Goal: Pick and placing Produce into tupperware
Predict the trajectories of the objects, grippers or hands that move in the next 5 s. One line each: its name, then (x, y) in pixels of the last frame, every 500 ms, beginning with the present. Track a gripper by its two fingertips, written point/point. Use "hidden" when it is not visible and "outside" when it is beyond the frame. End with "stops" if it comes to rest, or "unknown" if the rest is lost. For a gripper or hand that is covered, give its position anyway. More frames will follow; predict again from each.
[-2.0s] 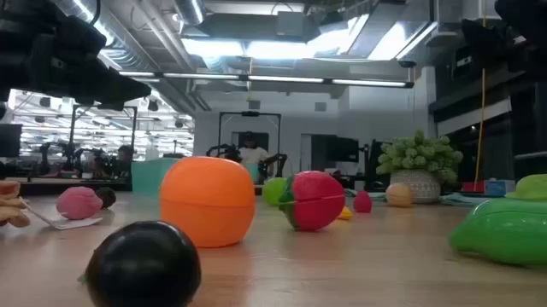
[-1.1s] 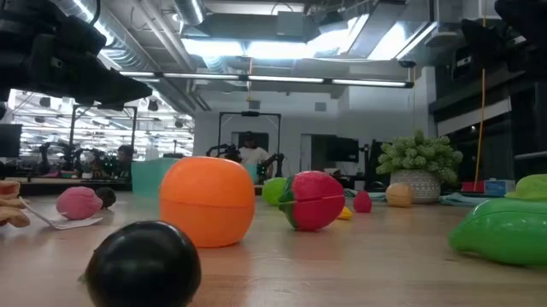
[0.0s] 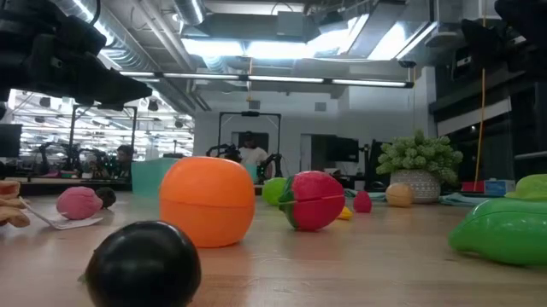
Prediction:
robot's left gripper: (151, 93)/(146, 90) (150, 93)/(147, 91) (150, 92)/(148, 91) (149, 92)/(149, 92) (150, 92)/(148, 91) (151, 92)/(147, 91) (151, 91)/(148, 88) (152, 71)/(151, 70) (153, 38)/(153, 37) (186, 36)/(185, 35) (194, 56)/(193, 55)
robot's right gripper: (502, 2)/(467, 22) (502, 2)/(467, 22) (502, 2)/(467, 21) (502, 2)/(467, 21) (502, 2)/(467, 22) (500, 10)/(466, 31) (482, 30)/(454, 48) (459, 40)/(438, 56) (454, 23)/(436, 38) (433, 33)/(424, 40) (431, 37)/(422, 46)

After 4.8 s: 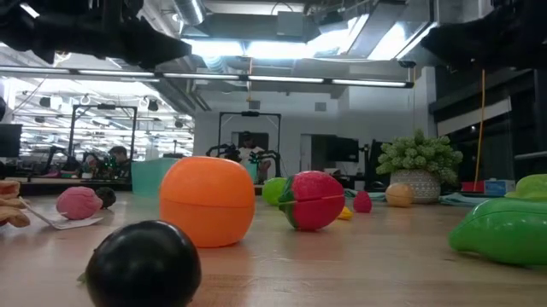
robot's left gripper: (192, 51)/(192, 50) (197, 65)/(195, 60) (199, 73)/(198, 70) (199, 73)/(197, 68) (199, 74)/(197, 66) (199, 77)/(196, 68) (198, 79)/(196, 69) (197, 85)/(194, 76) (197, 84)/(194, 76) (197, 84)/(194, 76) (193, 96)/(190, 89)
robot's right gripper: (431, 33)/(422, 41) (429, 36)/(418, 50) (423, 31)/(413, 45) (425, 34)/(412, 48) (429, 18)/(414, 32) (423, 43)/(403, 56) (443, 79)/(424, 92) (500, 95)/(473, 111) outside/(517, 120) outside/(525, 147) outside/(537, 152)

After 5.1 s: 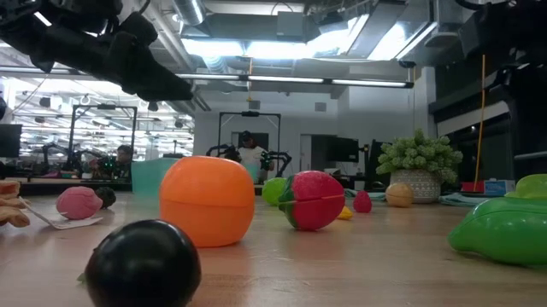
light green toy starfruit: (538, 194) (538, 194) (538, 194) (538, 194) (533, 193) (527, 193) (521, 193) (518, 193) (515, 193) (515, 193) (510, 191)
robot's right gripper: outside/(537, 152) outside/(545, 182) outside outside outside outside outside outside outside/(544, 228) outside/(522, 226) outside/(522, 226)

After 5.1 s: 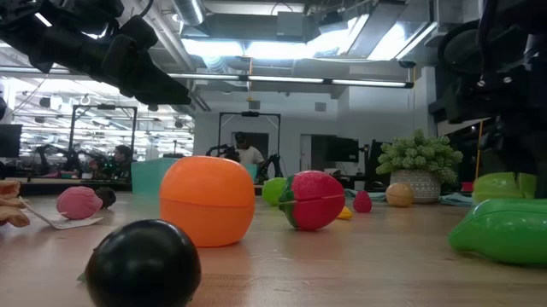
light green toy starfruit: (509, 191) (480, 160) (452, 128) (426, 100) (409, 82) (391, 64) (376, 54) (362, 56) (335, 64) (301, 66) (281, 70)
robot's left gripper: (191, 102)/(188, 94) (191, 102)/(188, 93) (191, 101)/(188, 93) (191, 101)/(188, 93) (193, 97)/(188, 90) (197, 83)/(188, 72) (201, 71)/(193, 60) (201, 67)/(195, 59) (202, 71)/(196, 59) (215, 68)/(212, 55) (254, 77)/(255, 68)
robot's right gripper: outside/(519, 225) (530, 229)/(507, 222) (485, 204)/(472, 204) (416, 87)/(411, 98) (395, 54)/(389, 66) (387, 42)/(377, 55) (360, 53)/(352, 65) (353, 55)/(344, 66) (322, 65)/(317, 75) (288, 62)/(284, 72) (264, 70)/(262, 79)

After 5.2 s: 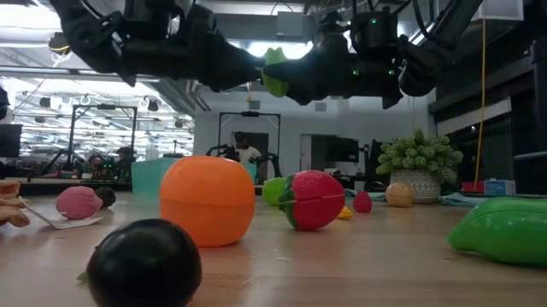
light green toy starfruit: (276, 72) (275, 69) (275, 69) (274, 69) (274, 69) (274, 69) (274, 70) (276, 71) (276, 71) (268, 76) (249, 90)
robot's left gripper: (264, 72)/(265, 61) (267, 70)/(266, 58) (265, 66)/(262, 52) (266, 64)/(263, 50) (278, 70)/(277, 57) (284, 68)/(284, 54) (284, 66)/(284, 57) (284, 67)/(284, 58) (283, 70)/(283, 61) (277, 62)/(277, 53) (256, 84)/(259, 78)
robot's right gripper: (264, 70)/(261, 79) (265, 66)/(261, 76) (265, 67)/(261, 77) (265, 67)/(261, 77) (265, 67)/(261, 77) (265, 67)/(261, 76) (265, 67)/(261, 77) (265, 66)/(261, 78) (265, 67)/(261, 81) (269, 92)/(266, 103) (270, 111)/(270, 121)

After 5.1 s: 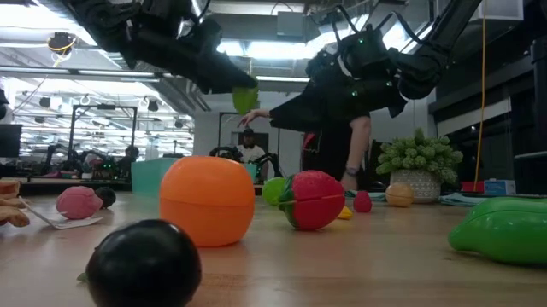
light green toy starfruit: (245, 93) (222, 112) (201, 123) (190, 134) hidden hidden hidden hidden hidden hidden hidden
robot's left gripper: (251, 90)/(254, 85) (228, 122)/(234, 119) (204, 122)/(210, 120) (196, 133)/(202, 133) (191, 163)/(197, 164) (196, 170)/(201, 171) (192, 167)/(198, 170) (224, 105)/(227, 101) (206, 80)/(205, 73) (203, 74)/(195, 66) (203, 75)/(195, 66)
robot's right gripper: (271, 114)/(271, 124) (279, 139)/(281, 149) (280, 142)/(283, 153) (280, 143)/(283, 154) (280, 143)/(283, 153) (279, 141)/(282, 151) (280, 133)/(281, 141) (305, 121)/(304, 125) (331, 135)/(326, 135) (353, 132)/(346, 135) (376, 152)/(365, 151)

